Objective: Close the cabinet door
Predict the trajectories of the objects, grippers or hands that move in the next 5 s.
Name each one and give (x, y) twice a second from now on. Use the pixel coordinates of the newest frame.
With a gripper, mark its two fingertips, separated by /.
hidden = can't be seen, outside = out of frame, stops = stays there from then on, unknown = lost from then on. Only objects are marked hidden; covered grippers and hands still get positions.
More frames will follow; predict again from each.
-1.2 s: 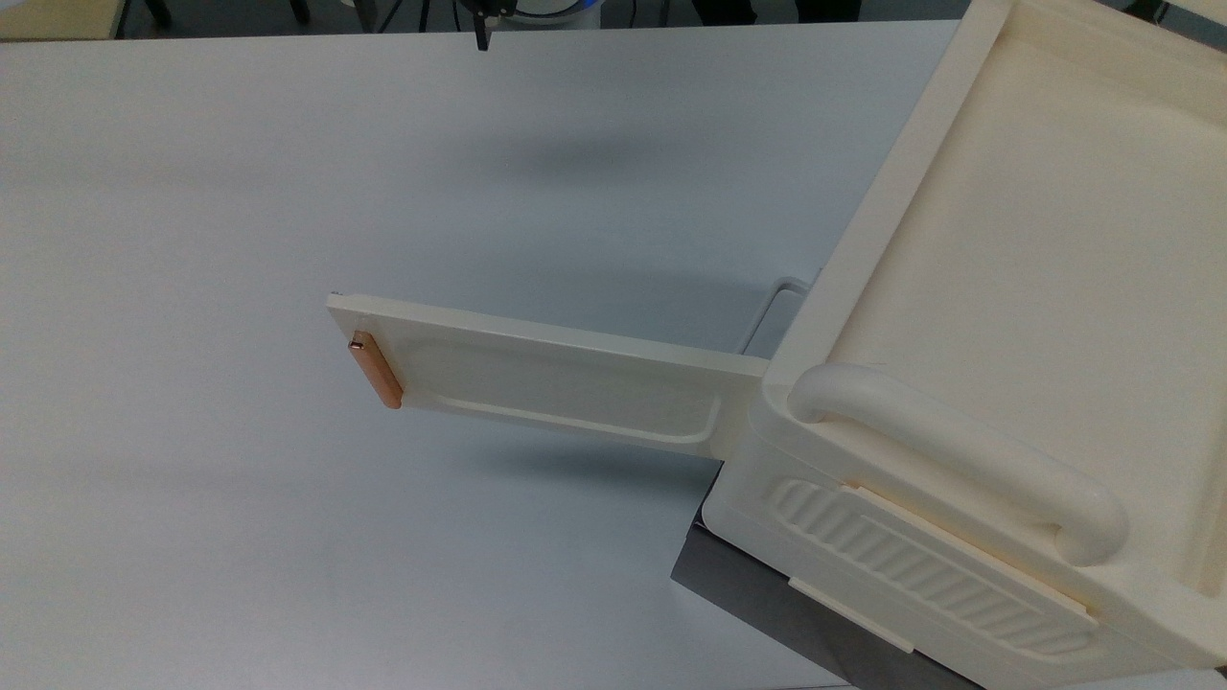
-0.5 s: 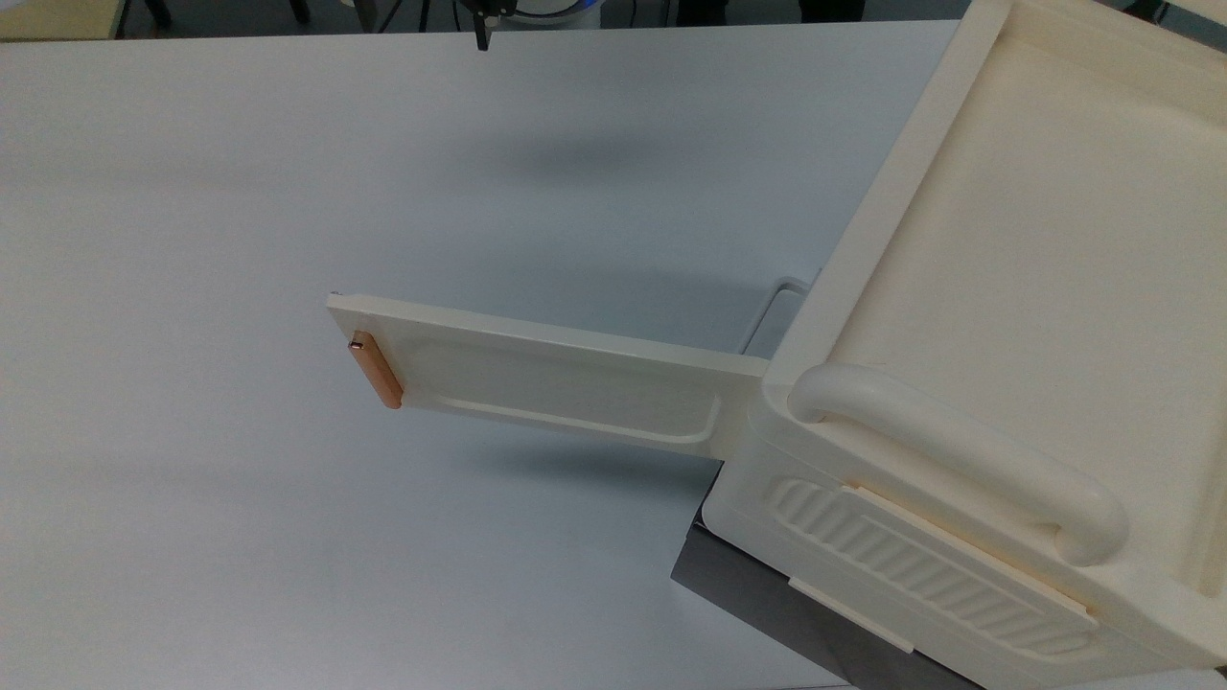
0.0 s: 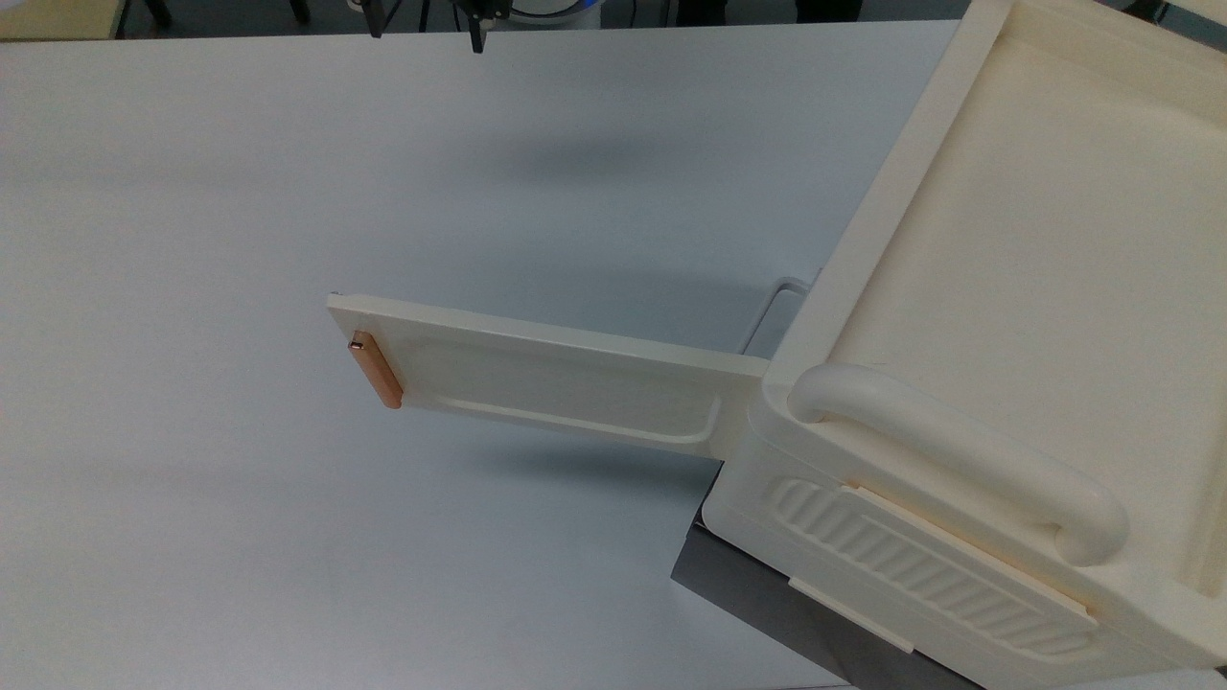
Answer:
gripper: (382, 30)/(477, 44) (429, 48)/(438, 49) (430, 57)/(432, 58) (390, 131)/(391, 131) (401, 187)/(403, 187) (398, 298)/(399, 298) (398, 318)/(400, 319) (400, 302)/(402, 302) (395, 293)/(396, 293) (369, 320)/(370, 320) (356, 341)/(357, 341)

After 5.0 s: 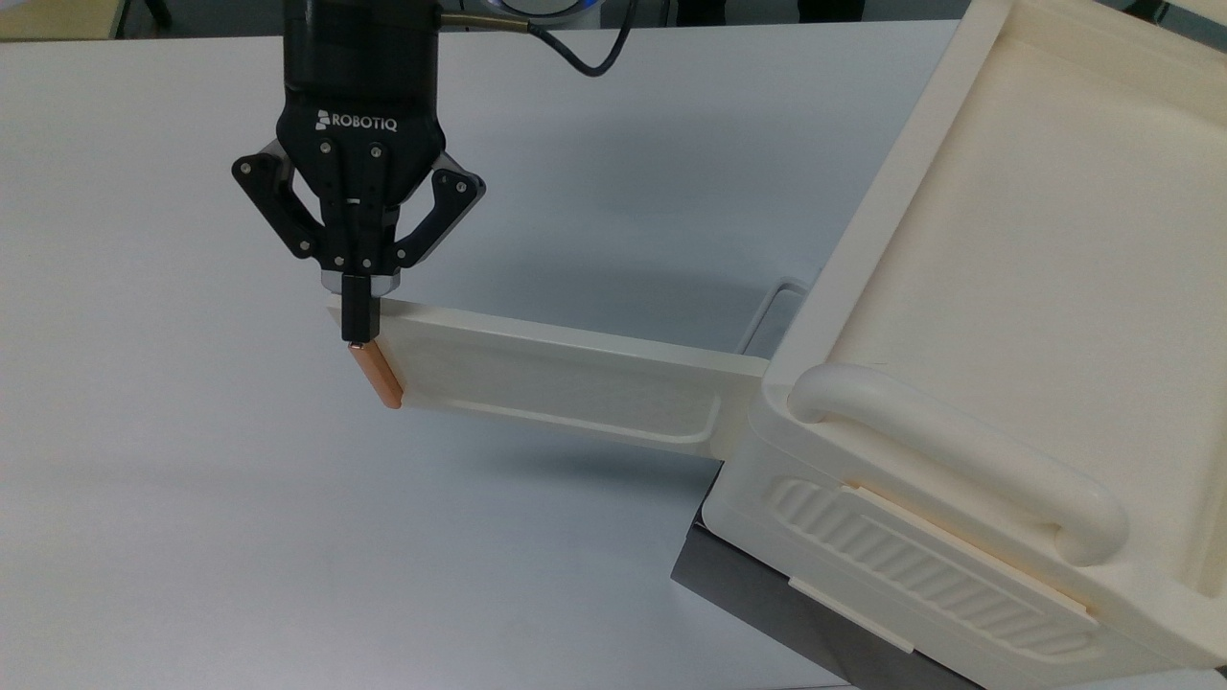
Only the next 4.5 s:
cream cabinet door with copper handle: (556, 378) (573, 346) (617, 306) (697, 264) (805, 236) (855, 238) stops
gripper: (357, 341)/(358, 341) (359, 310)/(361, 310) (424, 236)/(425, 236) (626, 140)/(627, 140) (754, 106)/(755, 105) (865, 114)/(866, 113) (843, 142)/(844, 141) (585, 155)/(585, 155) (492, 131)/(496, 131) (439, 83)/(504, 94)

